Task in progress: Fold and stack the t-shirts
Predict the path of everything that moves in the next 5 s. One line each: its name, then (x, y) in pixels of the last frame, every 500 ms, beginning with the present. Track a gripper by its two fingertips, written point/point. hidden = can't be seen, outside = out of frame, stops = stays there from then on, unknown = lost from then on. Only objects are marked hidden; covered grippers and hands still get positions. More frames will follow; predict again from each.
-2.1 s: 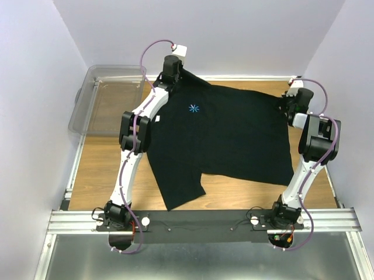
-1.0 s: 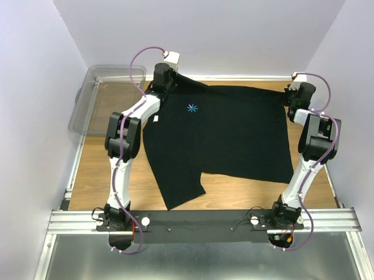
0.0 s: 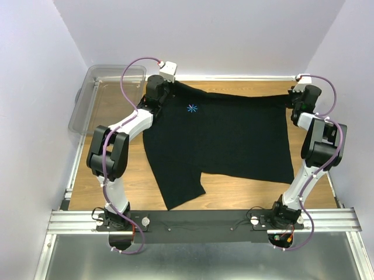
robot's left gripper: (171, 81)/(171, 81) (171, 82)/(171, 82) (174, 87)/(174, 87) (176, 91)/(176, 91) (175, 95)/(175, 95) (176, 101)/(176, 101) (176, 105)/(176, 105) (177, 109)/(177, 109) (177, 113)/(177, 113) (180, 116)/(180, 116) (180, 116)/(180, 116)
robot's right gripper: (288, 97)/(288, 97) (288, 103)/(288, 103) (288, 106)/(288, 106) (288, 109)/(288, 109) (287, 113)/(287, 113) (287, 113)/(287, 113) (287, 114)/(287, 114) (288, 116)/(288, 116) (287, 118)/(287, 118) (280, 120)/(294, 119) (279, 121)/(295, 117)

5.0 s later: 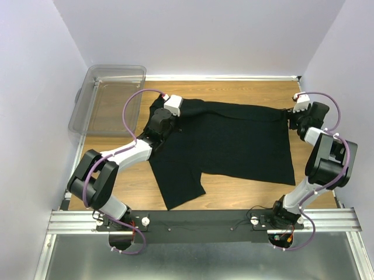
robot's left gripper: (180, 116)/(180, 116) (181, 117)/(181, 117) (175, 123)/(184, 126) (155, 111)/(170, 110) (182, 102)/(191, 103) (185, 113)/(193, 113) (189, 118)/(190, 118) (197, 125)/(197, 125) (193, 132)/(203, 137) (169, 136)/(182, 137) (169, 138)/(182, 139)
robot's right gripper: (280, 121)/(295, 117) (274, 123)/(289, 119) (273, 124)/(287, 120) (268, 125)/(280, 121) (236, 115)/(242, 111) (253, 125)/(260, 124) (255, 124)/(263, 123) (257, 124)/(265, 123) (263, 123)/(271, 122) (284, 112)/(291, 116) (284, 109)/(287, 111)

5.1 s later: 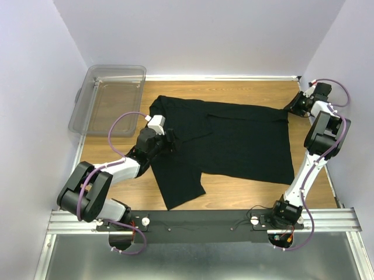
black t-shirt: (216, 145) (218, 144) (223, 139) (223, 138) (223, 138) (223, 138) (224, 136) (225, 134) stops
robot's left gripper: (169, 139)/(182, 140) (169, 138)/(181, 139) (166, 137)/(179, 137) (149, 138)/(162, 134) (152, 145)/(164, 143) (148, 145)/(160, 143) (160, 127)/(171, 144) (201, 164)/(200, 178) (200, 155)/(199, 165) (201, 157)/(201, 158) (201, 158)/(201, 158)
robot's right gripper: (284, 109)/(287, 110) (289, 105)/(289, 105) (292, 93)/(295, 95) (270, 103)/(283, 100) (210, 197)/(201, 184) (201, 200)/(197, 190) (202, 178)/(202, 178) (205, 160)/(205, 160) (206, 162)/(206, 162) (206, 163)/(206, 163) (226, 148)/(230, 138)

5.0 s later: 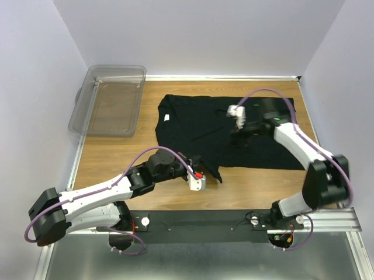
black t-shirt: (226, 134) (226, 134) (226, 134) (226, 134) (226, 133) (227, 132) (228, 129) (229, 125) (228, 124) stops
robot's left gripper: (201, 158)/(201, 158) (203, 162)/(203, 162) (203, 164)/(203, 164) (204, 164)/(204, 164) (204, 165)/(204, 165) (198, 153)/(198, 153) (190, 134)/(190, 134) (181, 121)/(181, 121) (180, 112)/(180, 112) (182, 105)/(182, 105) (182, 98)/(182, 98)
robot's right gripper: (227, 148)/(230, 138) (304, 170)/(309, 161) (307, 175)/(309, 168) (309, 171)/(310, 166) (308, 167)/(308, 167) (305, 163)/(305, 163) (305, 152)/(305, 152) (306, 144)/(306, 144) (303, 138)/(303, 138) (303, 133)/(303, 133) (303, 131)/(303, 131)

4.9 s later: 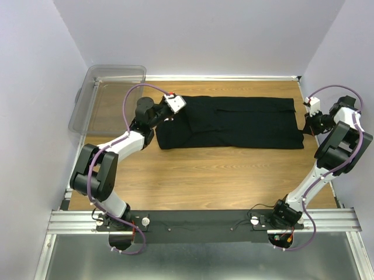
robot's left gripper: (182, 100)/(182, 100) (184, 94)/(184, 94) (186, 93)/(186, 93) (186, 92)/(186, 92) (186, 92)/(186, 92) (187, 91)/(187, 91) (193, 87)/(193, 87) (204, 85)/(204, 85) (210, 83)/(210, 83) (200, 65)/(210, 76) (128, 70)/(151, 74)
robot's right gripper: (302, 132)/(302, 132) (303, 131)/(303, 131) (302, 130)/(302, 130) (302, 129)/(302, 129) (302, 128)/(304, 127) (278, 123)/(283, 119) (258, 125)/(262, 119) (255, 131)/(260, 126) (255, 130)/(260, 126) (246, 132)/(251, 125) (201, 123)/(207, 115)

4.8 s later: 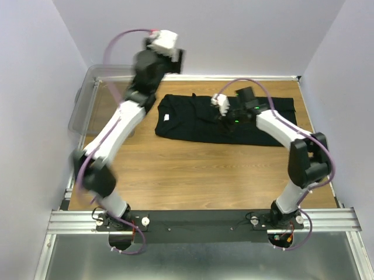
black t-shirt: (228, 120) (228, 120) (228, 120) (228, 120) (228, 120) (228, 120) (228, 120) (227, 124) (205, 156) stops
robot's left gripper: (161, 47)/(180, 54) (129, 113)/(149, 117) (127, 117)/(147, 122) (127, 118)/(147, 122) (149, 127)/(162, 128) (162, 148)/(172, 142) (152, 139)/(161, 130) (143, 141)/(152, 134) (142, 141)/(152, 136) (135, 142)/(145, 138) (138, 143)/(147, 140)
robot's right gripper: (217, 131)/(221, 123) (197, 119)/(204, 112) (200, 116)/(201, 115) (218, 102)/(218, 102) (230, 108)/(245, 99) (232, 160)/(235, 143) (203, 145)/(206, 134) (203, 146)/(203, 146) (183, 174)/(184, 156) (181, 148)/(183, 135) (173, 138)/(176, 126)

